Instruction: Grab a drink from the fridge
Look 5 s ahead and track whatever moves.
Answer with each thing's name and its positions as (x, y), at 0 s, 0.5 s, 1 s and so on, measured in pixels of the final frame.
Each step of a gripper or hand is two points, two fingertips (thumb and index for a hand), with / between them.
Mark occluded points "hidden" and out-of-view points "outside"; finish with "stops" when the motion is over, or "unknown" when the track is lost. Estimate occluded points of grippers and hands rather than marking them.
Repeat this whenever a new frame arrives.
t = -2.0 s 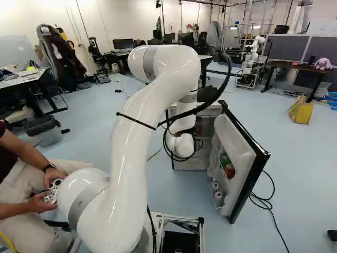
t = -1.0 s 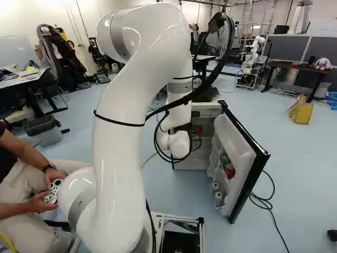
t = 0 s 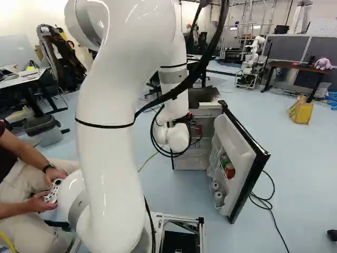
red soda can: (187, 118) (187, 115) (187, 112) (187, 108) (187, 101) (189, 99) (190, 97) stops
gripper: (182, 117)/(192, 117) (182, 114)/(192, 114) (182, 110)/(192, 110) (182, 106)/(192, 106) (182, 100)/(192, 100) (184, 97)/(194, 97) (185, 95)/(194, 96) (186, 95)/(195, 95) (186, 95)/(195, 95) (186, 95)/(196, 95) (183, 94)/(199, 94)

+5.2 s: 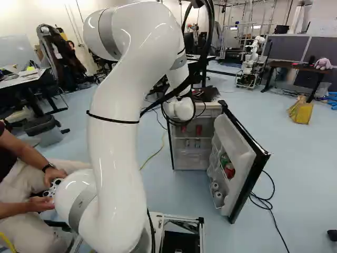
gripper: (182, 93)/(201, 93) (179, 93)/(204, 93) (181, 91)/(207, 92) (183, 91)/(210, 94) (188, 91)/(215, 96) (194, 92)/(222, 99) (203, 93)/(232, 103) (213, 97)/(242, 108) (224, 102)/(253, 113) (234, 106)/(261, 119) (239, 107)/(265, 123)
hand on the left: (52, 199)/(55, 206) (49, 194)/(55, 206) (48, 192)/(57, 204) (47, 192)/(58, 203) (47, 192)/(58, 201) (47, 192)/(59, 200) stops

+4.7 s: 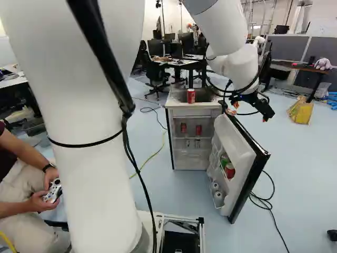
black mini fridge door: (235, 161) (235, 161) (235, 161) (235, 161) (235, 161) (235, 161) (235, 161) (233, 161) (226, 161) (218, 161) (213, 160)
gripper: (236, 107)/(263, 121) (241, 107)/(266, 124) (248, 111)/(272, 131) (254, 116)/(276, 138) (254, 122)/(277, 145) (254, 125)/(276, 149) (251, 126)/(273, 151) (246, 129)/(268, 153) (241, 133)/(262, 155) (235, 136)/(255, 157) (227, 137)/(247, 158)
hand on the right: (46, 189)/(63, 180) (47, 189)/(64, 180) (47, 189)/(67, 182) stops

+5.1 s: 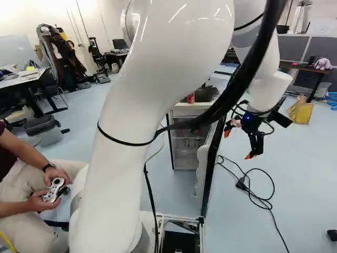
black mini fridge door: (212, 160) (209, 158) (205, 156) (203, 154) (201, 152) (200, 149) (199, 147) (198, 145) (197, 144) stops
gripper: (225, 138)/(245, 159) (217, 139)/(236, 160) (208, 139)/(226, 159) (197, 139)/(215, 158) (187, 139)/(205, 157) (177, 139)/(196, 155) (171, 137)/(191, 150) (170, 133)/(190, 143) (172, 131)/(192, 140) (175, 133)/(197, 140) (179, 136)/(203, 139)
hand on the left: (47, 192)/(61, 199) (47, 192)/(61, 199) (48, 192)/(61, 199) (49, 192)/(61, 199) (50, 191)/(61, 199) (51, 191)/(60, 199) (51, 191)/(58, 202) (51, 191)/(56, 204) stops
hand on the right: (49, 185)/(69, 182) (50, 185)/(69, 182) (50, 185)/(69, 182) (50, 185)/(68, 182) (50, 185)/(67, 180) (51, 185)/(66, 179) (51, 185)/(66, 178) (50, 186)/(66, 177) (47, 186)/(66, 177) (46, 186)/(64, 177) (46, 186)/(62, 178)

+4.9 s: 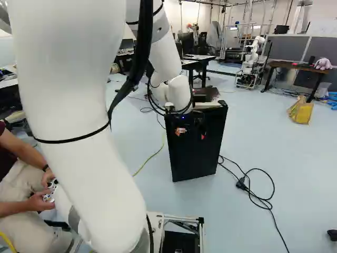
gripper: (178, 135)/(202, 139) (181, 137)/(206, 137) (181, 137)/(204, 132) (181, 136)/(200, 127) (181, 135)/(200, 126) (182, 134)/(199, 124) (183, 131)/(199, 121) (183, 129)/(199, 119) stops

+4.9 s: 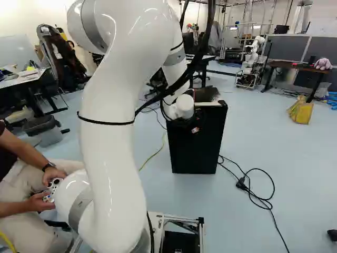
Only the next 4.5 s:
gripper: (183, 128)/(199, 118) (180, 122)/(199, 117) (177, 116)/(200, 115) (176, 111)/(201, 113) (177, 105)/(202, 106) (178, 100)/(203, 100) (180, 99)/(203, 99) (181, 98)/(203, 98) (182, 96)/(202, 96) (184, 96)/(200, 96)

